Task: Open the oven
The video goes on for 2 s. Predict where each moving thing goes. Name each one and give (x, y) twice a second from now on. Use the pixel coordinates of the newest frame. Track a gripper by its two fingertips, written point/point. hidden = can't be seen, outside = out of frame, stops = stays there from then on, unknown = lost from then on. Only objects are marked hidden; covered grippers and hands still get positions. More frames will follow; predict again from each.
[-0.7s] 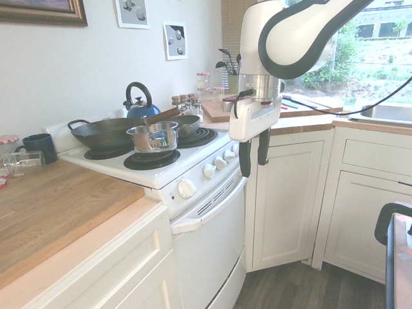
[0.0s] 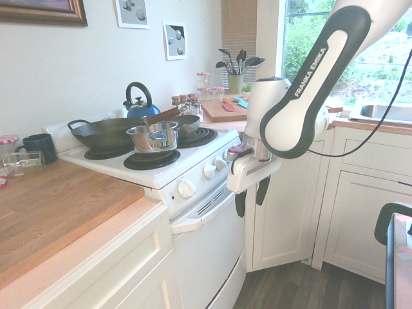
robot gripper: (241, 217)/(259, 205) (225, 214)/(239, 201) (212, 210)/(226, 198) (210, 213)/(224, 200) (214, 216)/(227, 203)

